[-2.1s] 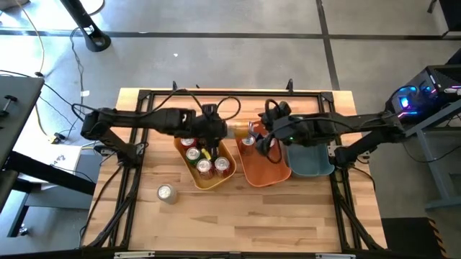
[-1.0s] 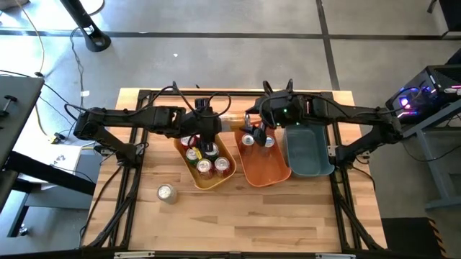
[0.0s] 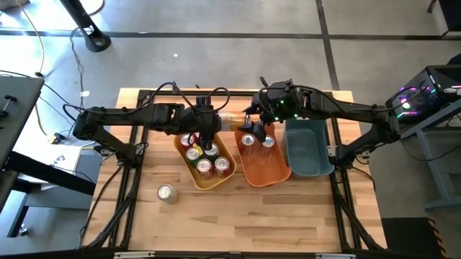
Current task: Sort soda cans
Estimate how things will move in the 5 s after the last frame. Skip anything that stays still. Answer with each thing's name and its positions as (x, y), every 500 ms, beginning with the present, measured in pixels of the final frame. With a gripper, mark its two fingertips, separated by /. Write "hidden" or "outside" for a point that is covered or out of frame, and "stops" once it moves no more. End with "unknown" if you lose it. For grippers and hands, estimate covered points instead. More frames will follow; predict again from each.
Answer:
tall orange and white can: (232, 121) (232, 121) (238, 117) (251, 117) (241, 89) (228, 95) (230, 101) (231, 116) (240, 118) (242, 119) (245, 127)
robot's left gripper: (221, 114)/(222, 126) (219, 113)/(220, 125) (221, 109)/(224, 131) (220, 104)/(222, 120) (225, 97)/(221, 105) (230, 85)/(226, 94) (231, 87)/(229, 93) (233, 107)/(236, 119) (243, 109)/(245, 124) (243, 107)/(245, 123) (244, 116)/(245, 130)
robot's right gripper: (235, 132)/(238, 118) (234, 132)/(237, 120) (244, 124)/(247, 111) (259, 124)/(263, 112) (244, 101)/(250, 89) (232, 107)/(239, 96) (241, 101)/(254, 88) (255, 111)/(266, 99) (256, 108)/(266, 97) (250, 122)/(262, 106) (250, 132)/(260, 116)

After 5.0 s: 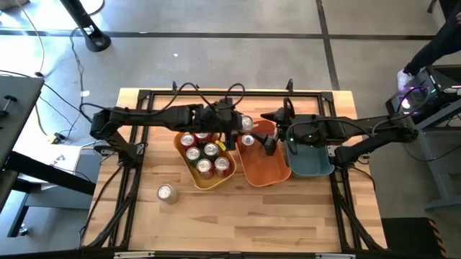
tall orange and white can: (245, 127) (248, 129) (252, 131) (256, 130) (284, 125) (298, 133) (298, 137) stops
robot's left gripper: (244, 116)/(245, 130) (254, 123)/(253, 138) (254, 123)/(254, 138) (253, 121)/(254, 141) (231, 104)/(235, 123) (212, 92)/(219, 106) (206, 95)/(213, 110) (206, 95)/(213, 110) (194, 101)/(200, 116) (167, 164)/(169, 181) (161, 183)/(162, 202)
robot's right gripper: (250, 132)/(260, 116) (248, 137)/(257, 119) (249, 134)/(255, 122) (250, 130)/(257, 118) (275, 126)/(283, 115) (301, 130)/(312, 123) (293, 136)/(303, 131) (291, 137)/(306, 131) (295, 125)/(311, 118) (290, 110)/(305, 102) (287, 110)/(302, 102)

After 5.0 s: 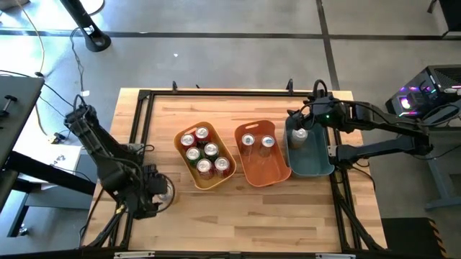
tall orange and white can: (167, 194) (167, 194) (167, 194) (169, 194) (165, 191) (194, 162) (225, 147) (232, 143) (231, 141) (233, 141) (239, 141)
robot's left gripper: (161, 183)/(162, 202) (165, 187)/(167, 205) (165, 188)/(168, 205) (172, 182)/(173, 200) (167, 188)/(169, 202) (184, 148)/(188, 162) (225, 136)/(226, 152) (230, 135)/(231, 151) stops
robot's right gripper: (287, 110)/(302, 102) (287, 111)/(302, 103) (286, 113)/(301, 104) (286, 113)/(301, 104) (286, 113)/(300, 104) (291, 106)/(299, 94) (256, 124)/(263, 110) (236, 145)/(242, 130) (236, 149)/(240, 132) (228, 155)/(233, 138) (231, 152)/(235, 138)

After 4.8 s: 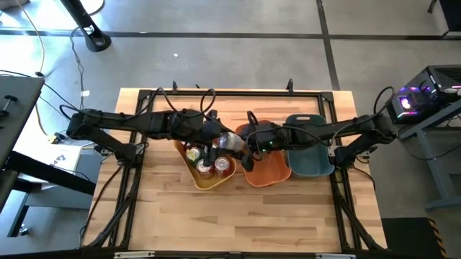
tall orange and white can: (233, 143) (248, 139) (236, 132) (225, 125) (214, 120) (220, 125) (243, 131) (257, 134) (259, 134) (259, 132) (267, 130)
robot's left gripper: (234, 134)/(234, 150) (207, 125)/(209, 145) (210, 108)/(208, 121) (222, 106)/(223, 122) (220, 110)/(220, 122) (219, 113)/(220, 126) (253, 119)/(253, 133) (266, 127)/(267, 140) stops
robot's right gripper: (228, 153)/(232, 139) (244, 149)/(249, 135) (221, 124)/(228, 111) (208, 126)/(214, 116) (208, 132)/(214, 121) (231, 128)/(237, 116) (260, 112)/(268, 101) (261, 122)/(270, 113) (254, 125)/(266, 118) (250, 131)/(262, 126) (252, 130)/(263, 126)

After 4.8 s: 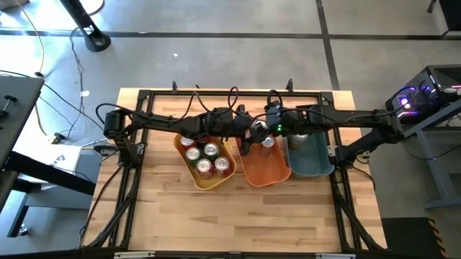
tall orange and white can: (259, 132) (281, 126) (301, 137) (305, 153) (303, 158) stops
robot's left gripper: (264, 124)/(266, 137) (263, 121)/(265, 140) (241, 119)/(242, 135) (210, 102)/(216, 115) (198, 97)/(205, 110) (194, 97)/(202, 110) (187, 92)/(194, 105) (192, 119)/(196, 127) (179, 120)/(179, 121) (174, 147)/(174, 147) (174, 176)/(174, 176)
robot's right gripper: (251, 130)/(262, 125) (265, 126)/(275, 120) (305, 128)/(317, 123) (299, 151)/(310, 147) (294, 153)/(305, 149) (294, 154)/(308, 149) (301, 150)/(316, 145) (305, 127)/(320, 123) (252, 154)/(253, 153) (233, 184)/(233, 184) (231, 178)/(231, 178)

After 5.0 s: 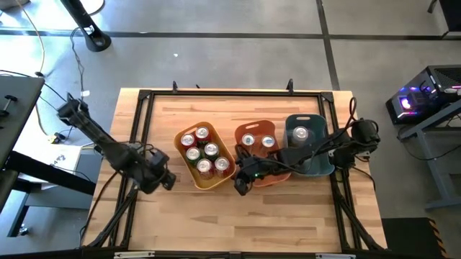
yellow plastic bin: (205, 155) (205, 155) (204, 153) (203, 146) (204, 143) (206, 141) stops
red soda can: (188, 142) (188, 142) (187, 140) (185, 135) (189, 129) (193, 125) (195, 124) stops
red soda can: (202, 135) (202, 135) (201, 133) (199, 127) (203, 123) (208, 121) (210, 121) stops
green soda can: (194, 156) (194, 156) (194, 153) (195, 145) (198, 140) (200, 137) stops
green soda can: (212, 152) (212, 152) (211, 148) (210, 142) (213, 140) (216, 139) stops
red soda can: (205, 169) (205, 169) (205, 166) (204, 159) (203, 156) (204, 153) stops
red soda can: (222, 167) (222, 167) (221, 163) (220, 157) stops
robot's left gripper: (174, 176)/(174, 176) (177, 163)/(177, 163) (179, 157)/(179, 157) (178, 146)/(178, 146) (176, 133)/(176, 133) (179, 120)/(179, 120) (180, 106)/(180, 106) (177, 125)/(177, 125) (178, 125)/(178, 125) (186, 113)/(186, 113) (198, 96)/(198, 96)
robot's right gripper: (231, 178)/(231, 178) (233, 177)/(233, 177) (234, 169)/(234, 169) (231, 161)/(231, 161) (225, 164)/(225, 164) (225, 164)/(225, 164) (225, 164)/(225, 164) (225, 163)/(225, 163) (224, 157)/(224, 157) (223, 158)/(223, 158) (222, 150)/(222, 150)

